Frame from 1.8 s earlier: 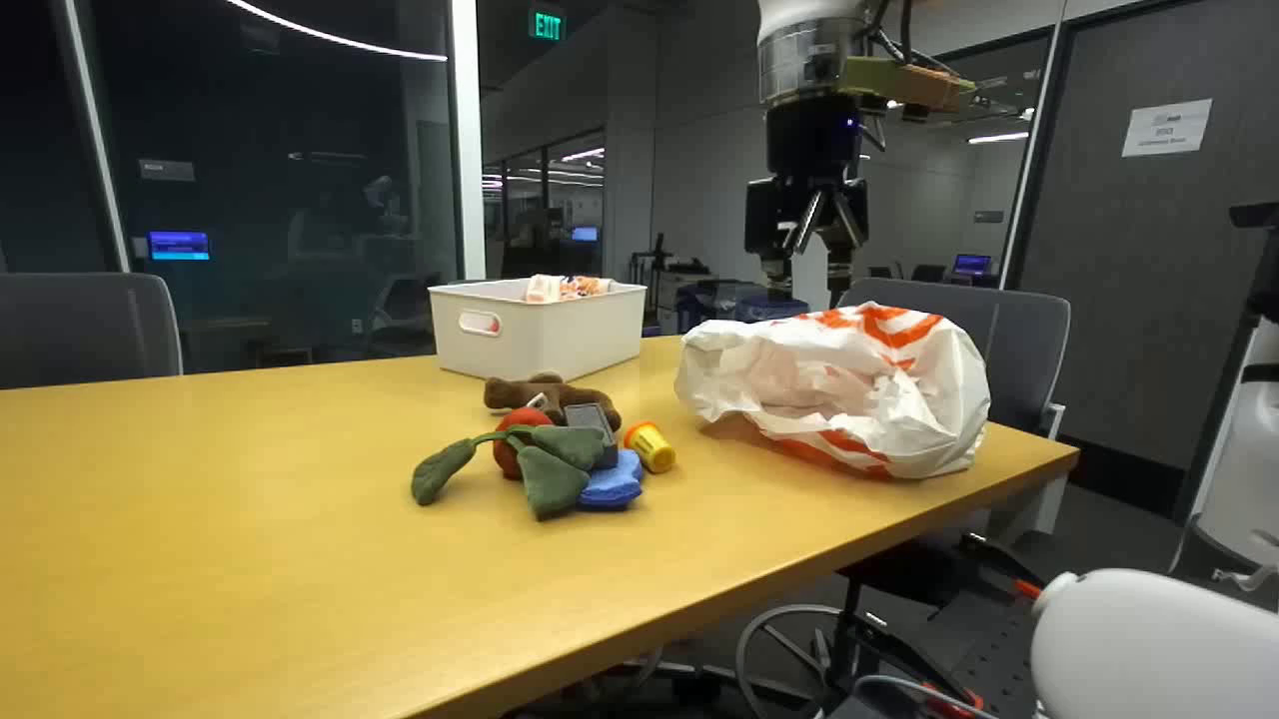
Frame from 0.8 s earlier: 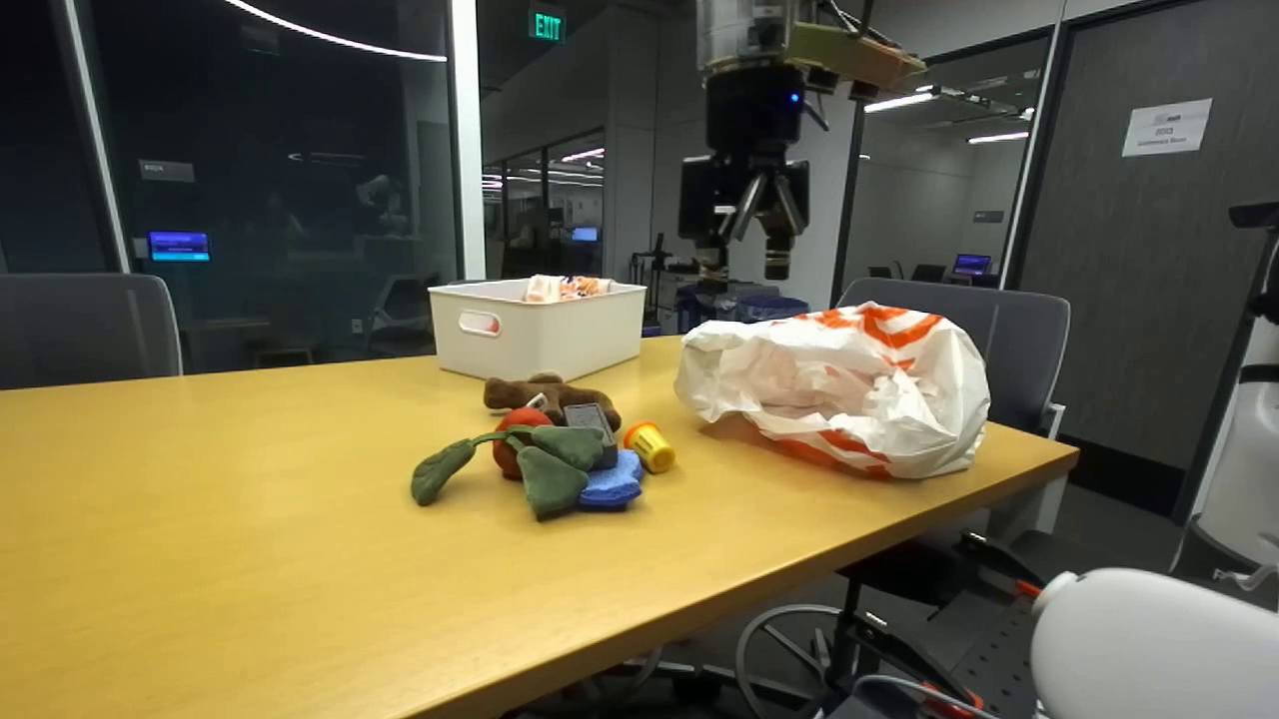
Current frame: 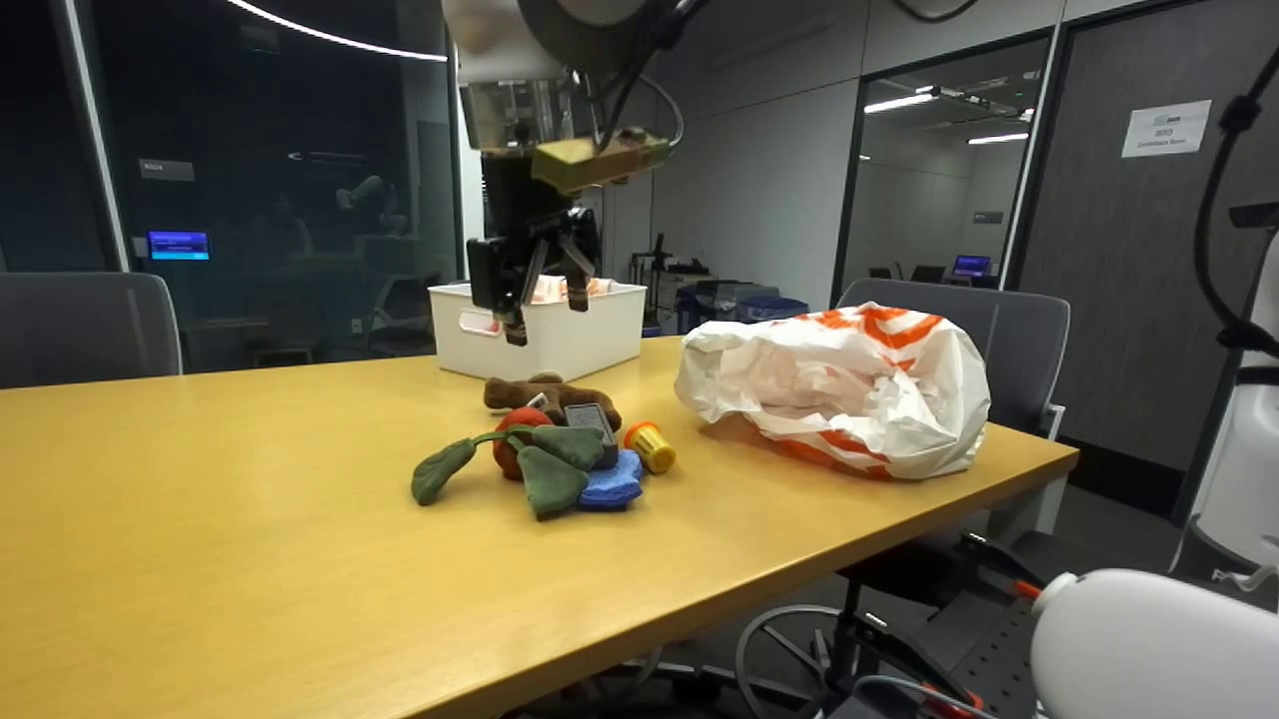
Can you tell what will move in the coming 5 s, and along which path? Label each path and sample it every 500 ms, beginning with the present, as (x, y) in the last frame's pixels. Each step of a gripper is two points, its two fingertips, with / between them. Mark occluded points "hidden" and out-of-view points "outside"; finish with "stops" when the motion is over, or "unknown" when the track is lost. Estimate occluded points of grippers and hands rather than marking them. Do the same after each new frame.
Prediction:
red plush radish with green leaves: (526, 457) (527, 454) (531, 453) (541, 455) (575, 449) (584, 427) (614, 355) (755, 314) (845, 351) (850, 385) (816, 405)
dark grey rectangular block: (592, 433) (592, 432) (592, 431) (593, 430) (610, 428) (619, 429) (613, 433) stops
small yellow tub with orange lid: (649, 445) (649, 445) (651, 444) (652, 443) (672, 442) (681, 440) (675, 441) stops
blue sponge: (602, 479) (603, 478) (605, 476) (614, 475) (640, 474) stops
gripper: (582, 307)/(525, 339) (517, 383)/(459, 412) (527, 404)/(467, 430) (546, 412)/(485, 438) (577, 416)/(541, 434) (586, 396)/(580, 399) (587, 300)/(582, 302) (759, 251)/(754, 254) (835, 309)/(832, 313) (834, 337)/(831, 342) (785, 382)/(783, 385)

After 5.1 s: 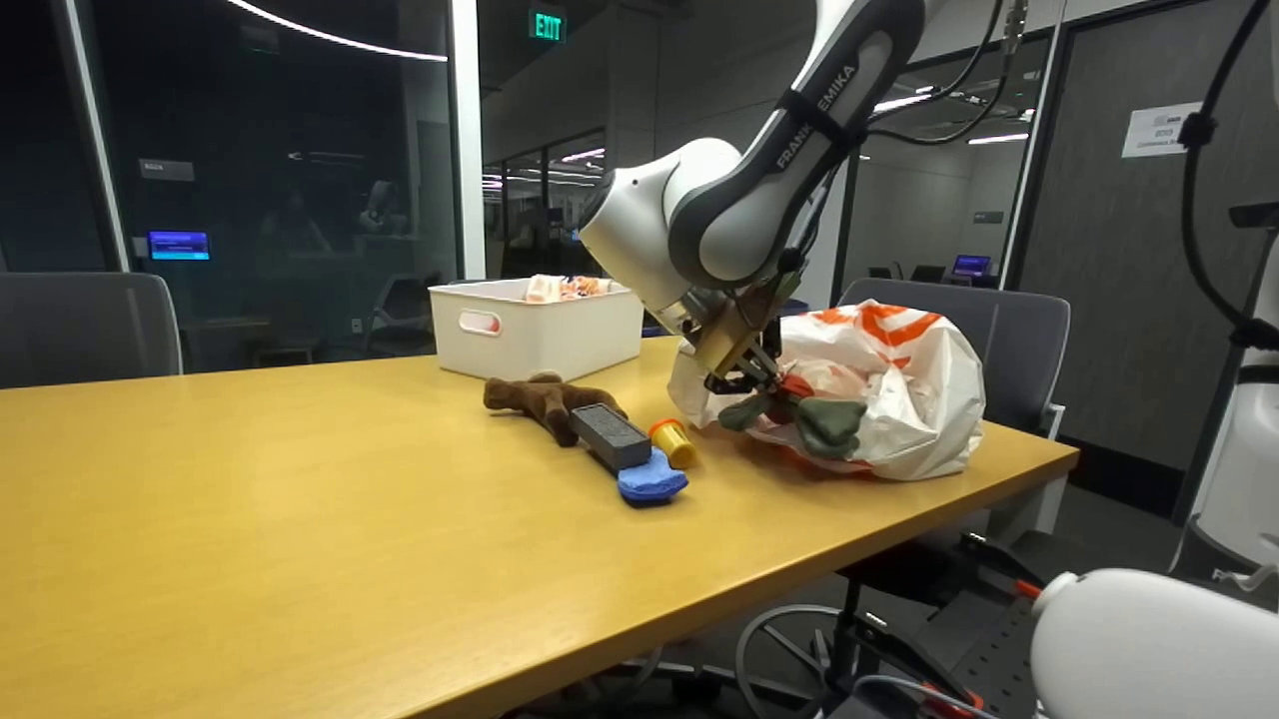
red plush radish with green leaves: (803, 413) (818, 385) (845, 396) (866, 401) stops
dark grey rectangular block: (610, 435) (610, 435) (610, 435) (610, 435) (610, 435) (610, 435) (610, 435) (610, 435) (610, 435) (604, 437) (624, 391)
white and orange plastic bag: (835, 389) (850, 386) (869, 387) (901, 393) stops
gripper: (778, 384)/(775, 387) (807, 356)/(805, 359) (850, 384)/(848, 387) (883, 382)/(871, 402) (804, 318)/(762, 361) (796, 312)/(750, 356) (726, 350)/(673, 389) (639, 357)/(580, 394) (635, 399)/(582, 439) (617, 431)/(581, 457) (634, 389)/(604, 412)

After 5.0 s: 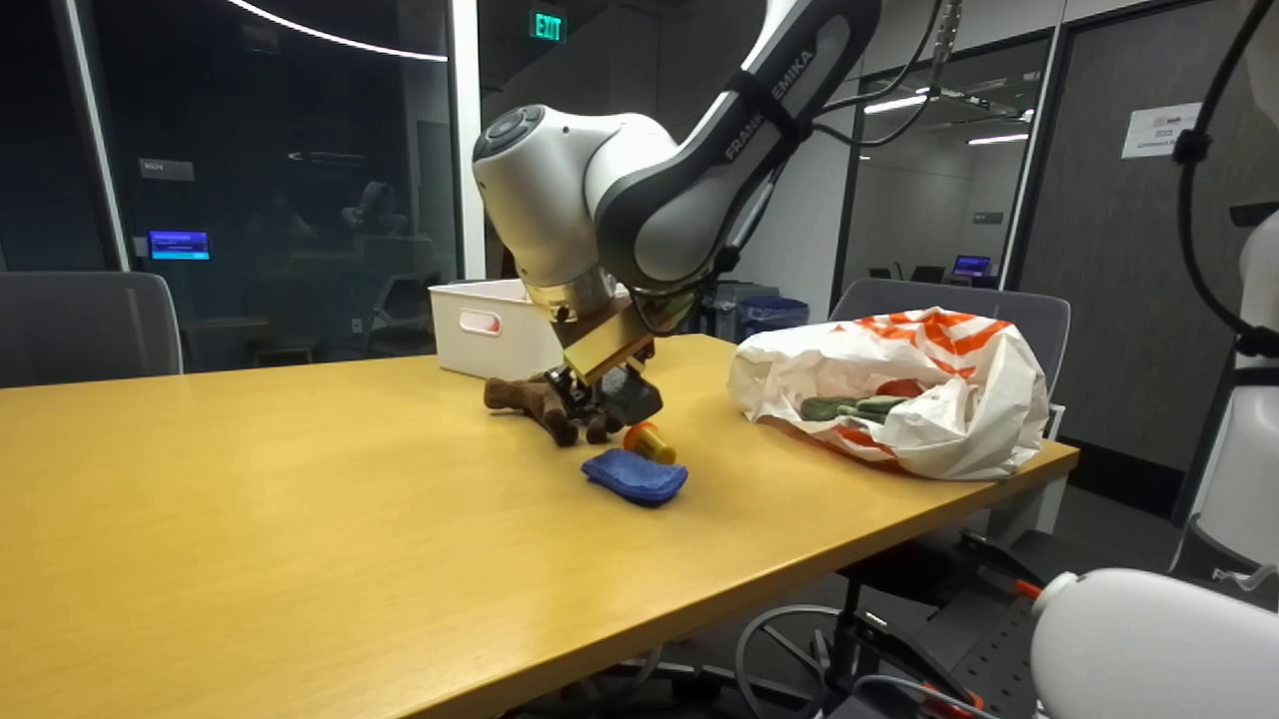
red plush radish with green leaves: (863, 405) (863, 405) (864, 405) (851, 406) (831, 407) stops
dark grey rectangular block: (624, 391) (751, 376) (845, 397) (814, 409) (781, 413) (793, 408) (817, 398) stops
white and orange plastic bag: (895, 393) (895, 393) (895, 393) (888, 391) (870, 392) (856, 393) stops
gripper: (634, 389)/(604, 412) (769, 364)/(741, 389) (880, 378)/(853, 403) (841, 410)/(809, 424) (800, 422)/(766, 424) (810, 421)/(775, 415) (844, 400)/(809, 389) (845, 385)/(811, 371) (859, 401)/(805, 379) (862, 395)/(803, 379) (794, 348)/(726, 332)

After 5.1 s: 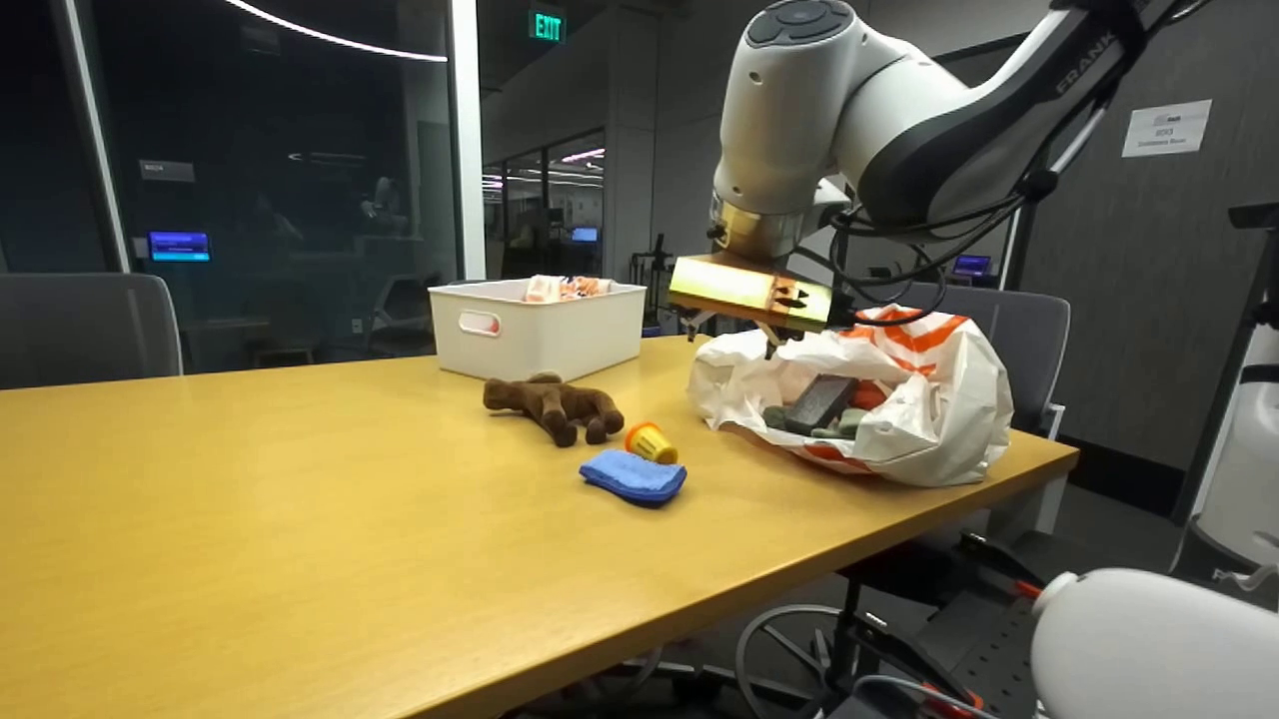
small yellow tub with orange lid: (649, 443) (649, 443) (649, 443) (649, 443) (649, 443) (649, 443) (652, 433) (717, 387) (790, 382) (810, 394) (783, 390)
gripper: (766, 351)/(696, 335) (718, 386)/(650, 391) (692, 403)/(635, 420) (680, 411)/(624, 430) (670, 432)/(614, 450) (657, 441)/(624, 452) (658, 430)/(629, 438) (724, 378)/(693, 386) (809, 376)/(775, 387) (825, 385)/(793, 394) (793, 371)/(762, 373)

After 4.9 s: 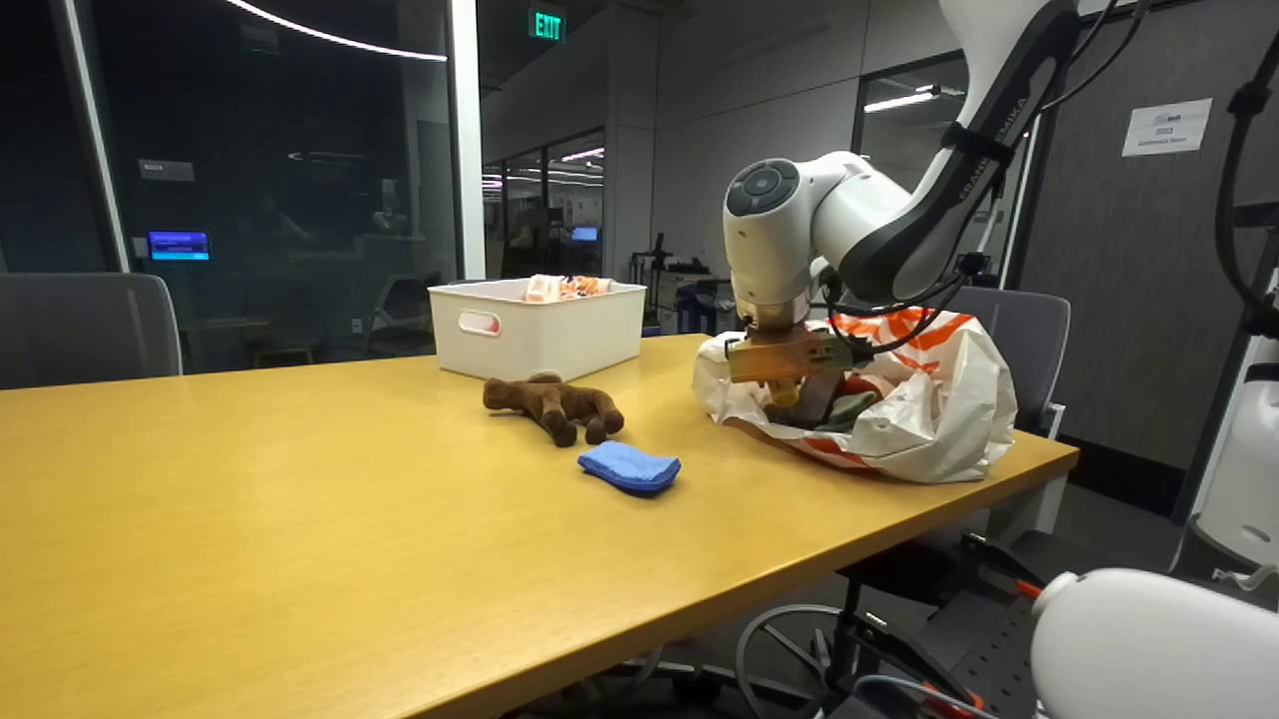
brown plush animal: (554, 405) (554, 405) (554, 405) (554, 405) (554, 405) (554, 405) (547, 405) (533, 403) (538, 398) (577, 390) (673, 374)
gripper: (795, 377)/(763, 380) (805, 370)/(775, 372) (807, 377)/(751, 376) (775, 368)/(713, 369) (693, 337)/(630, 341) (631, 368)/(571, 373) (602, 401)/(552, 407) (575, 402)/(558, 403) (567, 400)/(560, 400) (613, 372)/(607, 372) (704, 348)/(697, 348)

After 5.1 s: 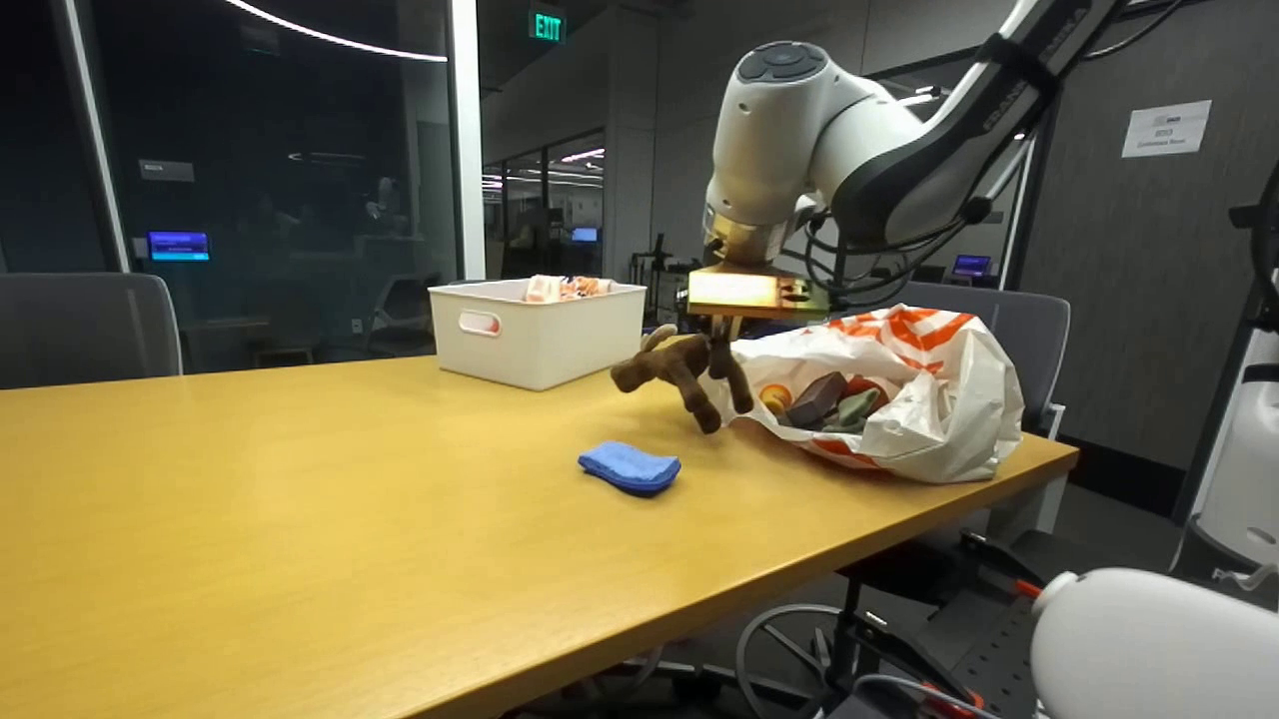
dark grey rectangular block: (817, 399) (817, 399) (817, 399) (817, 399) (817, 399) hidden (809, 403) (807, 403) (799, 395) (778, 390) (760, 393)
brown plush animal: (685, 372) (729, 328) (746, 318) (791, 364) (842, 405) (842, 409) (819, 378) (817, 383) (814, 382) (792, 382) (768, 386)
white and orange plastic bag: (865, 393) (865, 393) (865, 393) (865, 393) (865, 393) (863, 393) (861, 393) (861, 391) (856, 382) (838, 380) (827, 383)
gripper: (719, 348)/(711, 347) (783, 306)/(775, 305) (783, 294)/(775, 292) (830, 332)/(821, 332) (885, 381)/(877, 382) (872, 381)/(864, 380) (853, 349)/(846, 347) (846, 365)/(839, 363) (854, 350)/(847, 349) (818, 380)/(812, 379) (764, 401)/(759, 399)

